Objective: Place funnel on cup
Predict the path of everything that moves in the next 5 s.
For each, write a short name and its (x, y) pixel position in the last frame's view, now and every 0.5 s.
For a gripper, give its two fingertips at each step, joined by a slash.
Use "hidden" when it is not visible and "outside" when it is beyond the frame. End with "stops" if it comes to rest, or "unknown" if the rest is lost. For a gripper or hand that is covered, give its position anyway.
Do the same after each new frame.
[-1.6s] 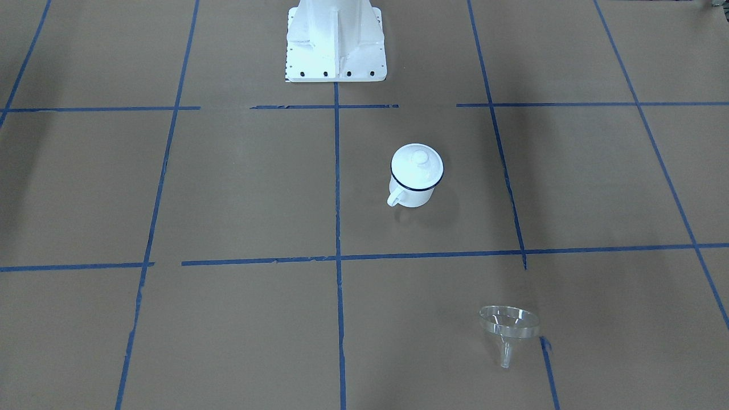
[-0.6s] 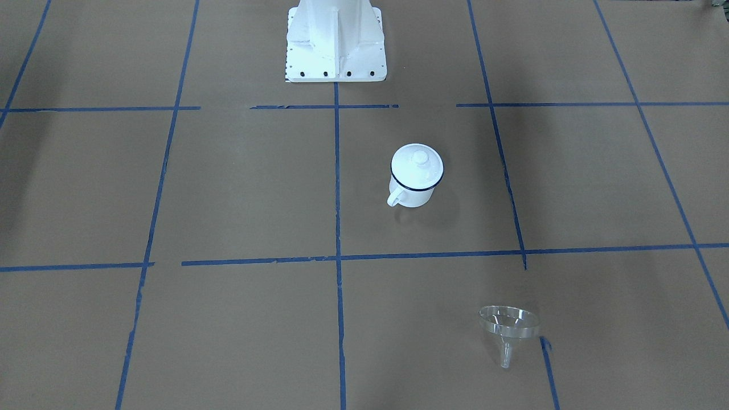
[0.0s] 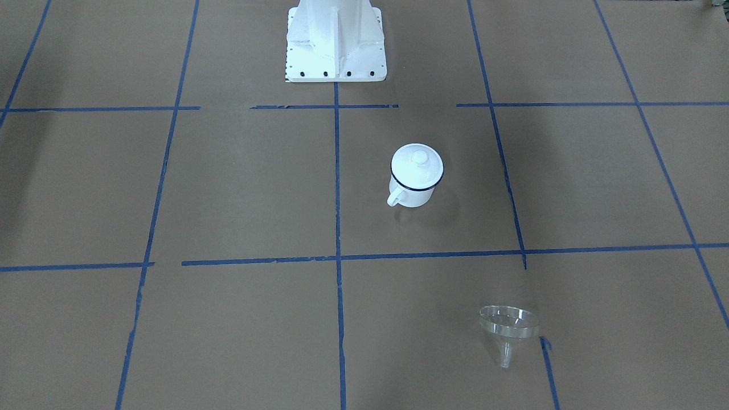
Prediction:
white round lid: (417, 164) (417, 164) (417, 164) (417, 164) (417, 164) (417, 164) (416, 164) (416, 165) (415, 165) (437, 154) (469, 138)
robot's left gripper: outside outside (648, 162)/(600, 153) (511, 156)/(467, 160) (452, 153)/(412, 164) (444, 152)/(404, 163) (440, 152)/(400, 162) (436, 151)/(399, 160) (428, 155)/(405, 160) (431, 149)/(415, 152) (482, 125)/(466, 126)

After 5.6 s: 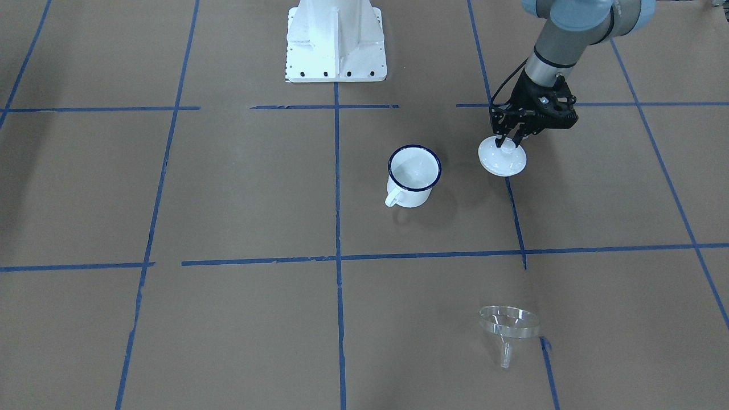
white round lid: (502, 156) (490, 162) (487, 164) stops
robot's left gripper: (512, 147)/(498, 146) (501, 153)/(487, 152) (494, 155)/(481, 154) (495, 157)/(475, 156) (522, 159)/(485, 160) (518, 196)/(498, 208) (506, 271)/(510, 295) (522, 301)/(532, 323) (516, 313)/(525, 335) (515, 324)/(518, 332) (516, 327)/(517, 330)

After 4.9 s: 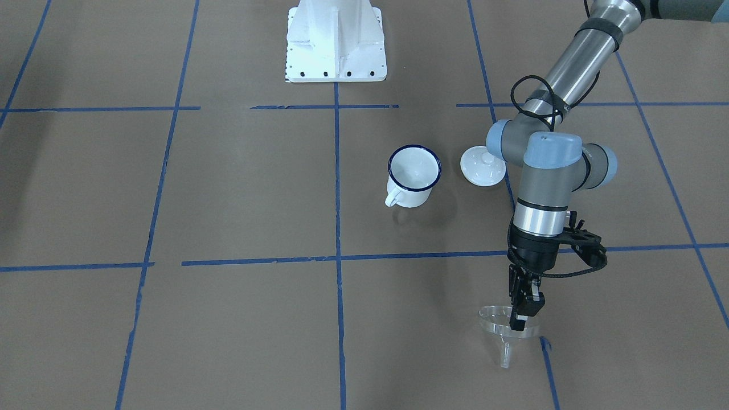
clear funnel: (508, 329) (508, 329) (508, 329) (508, 326) (508, 306) (497, 271) (473, 216) (448, 161) (433, 144) (425, 154) (418, 164)
robot's left gripper: (516, 327)/(517, 330) (515, 326)/(518, 332) (520, 327)/(524, 336) (520, 331)/(521, 335) (514, 328)/(515, 329) (505, 249)/(503, 250) (477, 156)/(475, 156) (421, 135)/(419, 136) (404, 151)/(402, 151) (400, 162)/(398, 163) (399, 163)/(395, 164)

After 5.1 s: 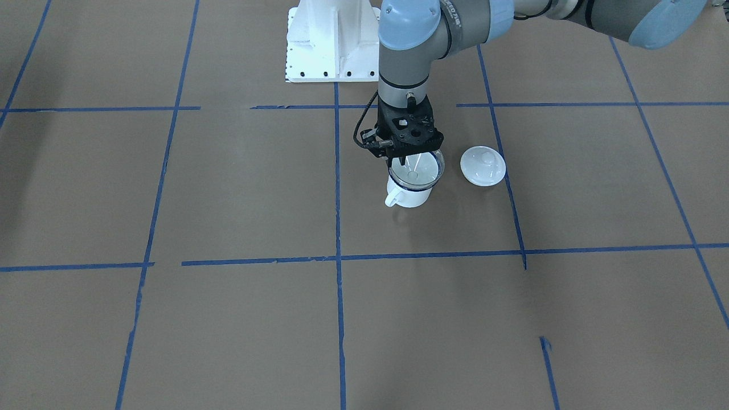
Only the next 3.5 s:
robot's left gripper: (401, 164)/(391, 165) (426, 150)/(385, 154) (563, 159)/(510, 153) outside/(716, 159) outside outside outside outside

